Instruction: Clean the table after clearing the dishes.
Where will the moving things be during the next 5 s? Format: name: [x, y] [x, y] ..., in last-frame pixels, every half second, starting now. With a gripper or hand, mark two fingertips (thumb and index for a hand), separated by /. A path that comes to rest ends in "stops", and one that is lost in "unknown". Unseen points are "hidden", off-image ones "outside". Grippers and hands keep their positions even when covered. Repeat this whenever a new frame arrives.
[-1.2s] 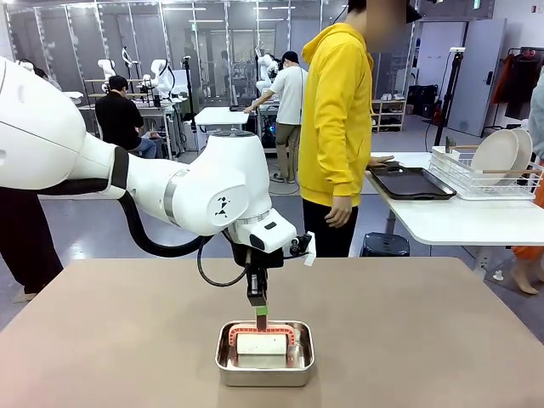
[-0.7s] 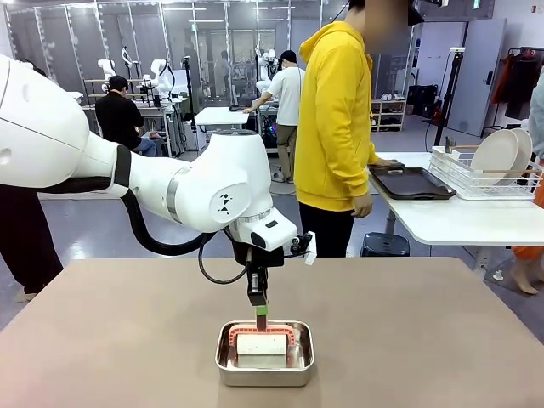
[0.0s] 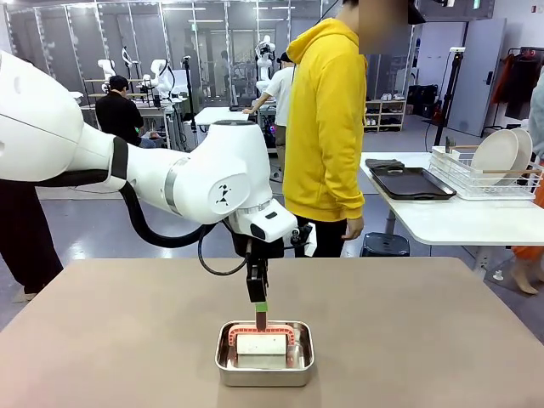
human hand on the left: [360, 232]/[351, 239] [343, 222]/[336, 228] [339, 217]/[332, 224] [320, 217]/[313, 224] [274, 222]/[269, 229] [222, 229]/[218, 237] [184, 236]/[181, 244] [203, 244]/[200, 250] [223, 251]/[218, 257] [221, 254]/[217, 260] [207, 254]/[202, 262]
human hand on the right: outside [348, 121]/[350, 118] outside [326, 203]/[328, 207] [311, 214]/[314, 219] [293, 228]/[296, 234] [281, 240]/[286, 248] [299, 246]/[303, 253] [316, 251]/[320, 258] [313, 253]/[318, 260] [298, 253]/[302, 261]
robot's left gripper: [262, 311]/[265, 286] [258, 294]/[262, 265] [255, 279]/[259, 249] [255, 280]/[259, 251] [255, 280]/[259, 251] [255, 281]/[259, 251] [245, 238]/[241, 221] [167, 179]/[167, 189] [64, 172]/[79, 199] outside/[17, 207] outside

